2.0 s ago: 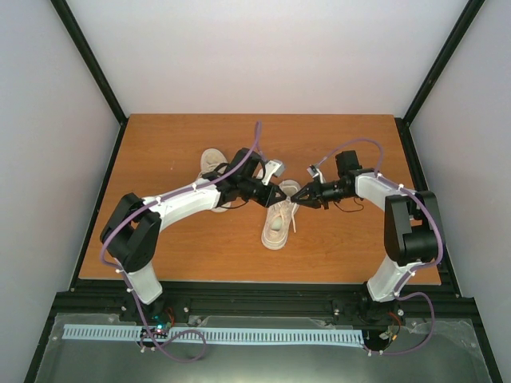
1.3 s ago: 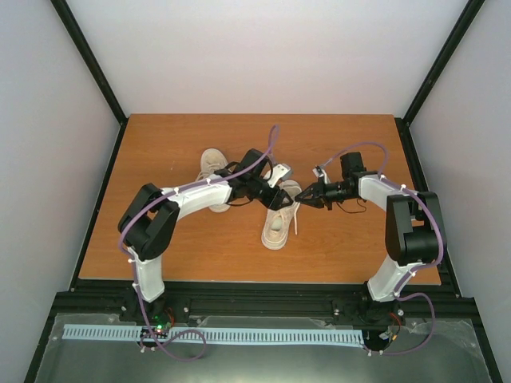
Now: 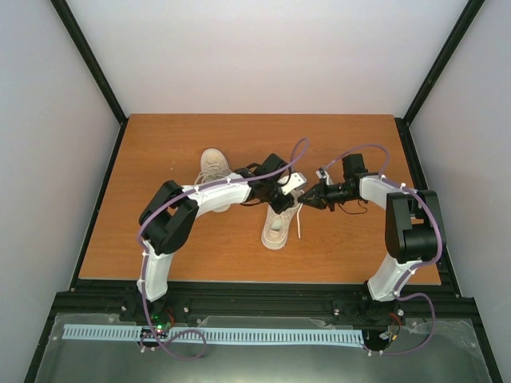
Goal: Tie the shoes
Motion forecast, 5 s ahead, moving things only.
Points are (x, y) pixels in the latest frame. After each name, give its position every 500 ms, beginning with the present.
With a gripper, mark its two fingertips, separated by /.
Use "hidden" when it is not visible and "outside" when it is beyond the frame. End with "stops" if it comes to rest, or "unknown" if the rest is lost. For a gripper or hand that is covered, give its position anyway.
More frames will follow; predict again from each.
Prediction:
white shoelace: (288, 212) (288, 212) (287, 212) (285, 207) (281, 203) (278, 205) (279, 212) stops
robot's left gripper: (291, 203)/(293, 205) (297, 200)/(297, 200) (290, 189)/(290, 189) (282, 179)/(282, 179) (280, 181)/(281, 181) (243, 197)/(243, 197) (225, 216)/(225, 216) (231, 207)/(244, 209) (251, 210)/(261, 215) (257, 215)/(265, 220) (268, 214)/(268, 214)
robot's right gripper: (299, 200)/(299, 201) (299, 200)/(302, 203) (299, 203)/(310, 209) (289, 221)/(302, 223) (291, 224)/(296, 224) (326, 217)/(326, 217) (354, 230)/(354, 231) (350, 223)/(351, 223) (349, 220)/(349, 221) stops

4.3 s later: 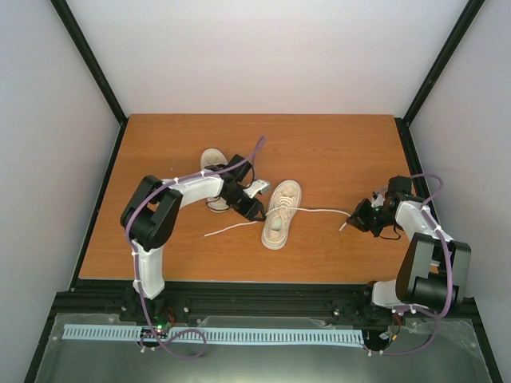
white shoelace: (279, 214) (279, 213) (283, 206) (277, 203) (273, 204) stops
robot's left gripper: (256, 214)/(264, 219) (263, 215)/(266, 217) (269, 201)/(269, 202) (273, 191)/(273, 191) (274, 194)/(275, 194) (277, 196)/(277, 196) (277, 196)/(277, 196) (276, 195)/(278, 196) (254, 177)/(267, 182) (259, 178)/(270, 184) (263, 178)/(274, 186)
robot's right gripper: (348, 221)/(349, 221) (348, 220)/(348, 221) (349, 212)/(350, 213) (296, 151)/(300, 153) (280, 184)/(290, 189) (276, 188)/(281, 191) (278, 192)/(280, 193) (279, 193)/(279, 193) (281, 197)/(281, 197) (282, 198)/(282, 198) (283, 202)/(283, 202)

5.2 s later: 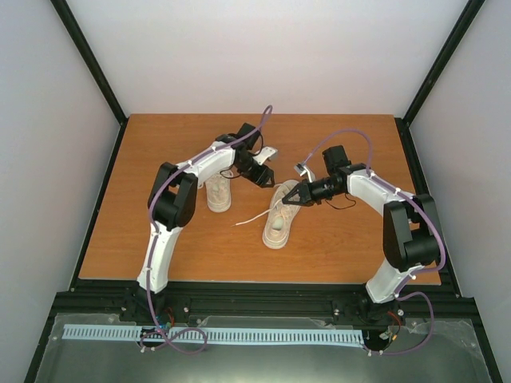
beige sneaker: (283, 214) (283, 214) (283, 214) (284, 217) (284, 217) (284, 217) (279, 218) (272, 223) stops
white shoelace: (273, 205) (273, 205) (274, 208) (275, 211) (275, 212) (274, 212) (271, 213) (266, 217) stops
robot's left gripper: (261, 179)/(273, 185) (267, 185)/(278, 189) (276, 191)/(284, 194) (280, 195)/(284, 197) (276, 198)/(287, 201) (282, 195)/(287, 196) (266, 198)/(272, 199) (263, 190)/(276, 197) (272, 191)/(280, 203) (272, 193)/(277, 203) (270, 200)/(270, 200)

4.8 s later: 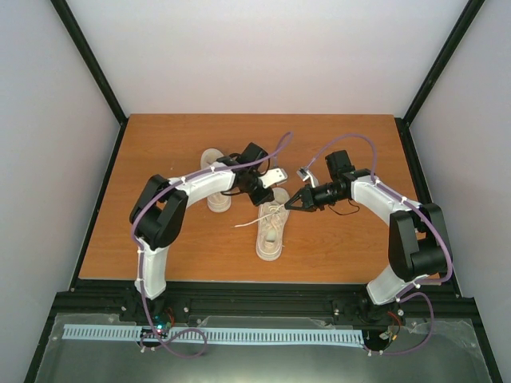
robot's left gripper: (271, 197)/(272, 200) (269, 201)/(269, 201) (264, 190)/(275, 202) (266, 193)/(275, 203) (262, 196)/(269, 204) (262, 194)/(268, 200) (259, 198)/(266, 205) (262, 194)/(268, 200) (265, 197)/(265, 198) (260, 202)/(260, 202) (269, 213)/(269, 213)

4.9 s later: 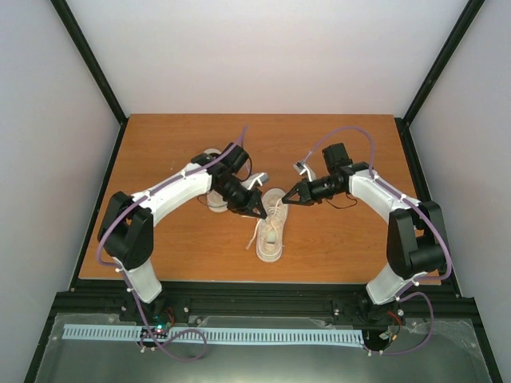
white shoelace: (266, 221) (267, 221) (264, 221) (263, 221) (263, 221) (263, 221) (260, 222) stops
robot's left gripper: (265, 217)/(265, 217) (282, 220)/(288, 219) (263, 201)/(274, 200) (268, 200)/(275, 201) (272, 204)/(276, 206) (276, 208)/(277, 209) (268, 210)/(268, 210) (266, 210)/(267, 210) (264, 208)/(264, 208) (260, 209)/(260, 209) (269, 210)/(270, 210)
robot's right gripper: (283, 201)/(283, 201) (279, 203)/(280, 203) (278, 201)/(278, 201) (278, 201)/(278, 201) (277, 201)/(278, 201) (276, 200)/(281, 202) (271, 210)/(284, 209) (260, 225)/(272, 224) (254, 223)/(264, 222) (248, 221)/(261, 221) (267, 200)/(284, 201)

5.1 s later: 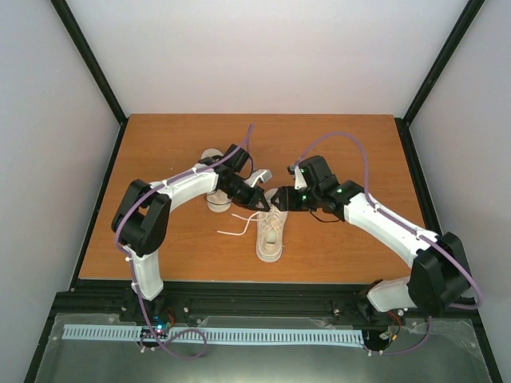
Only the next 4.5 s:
white shoelace: (256, 220) (256, 220) (256, 219) (256, 218) (256, 218) (256, 218) (256, 218) (256, 219) (260, 219) (269, 223)
robot's left gripper: (269, 210)/(269, 210) (268, 210)/(268, 210) (269, 206)/(269, 207) (252, 205)/(266, 210) (232, 219)/(244, 227) (233, 227)/(244, 235) (230, 228)/(239, 235) (233, 230)/(233, 230) (249, 224)/(249, 224) (284, 238)/(286, 239)
robot's right gripper: (272, 201)/(286, 201) (269, 208)/(277, 208) (270, 206)/(275, 206) (271, 205)/(272, 205) (269, 208)/(270, 208) (269, 209)/(269, 209) (268, 209)/(269, 209) (268, 205)/(269, 205) (268, 205)/(269, 205) (267, 201)/(268, 201)

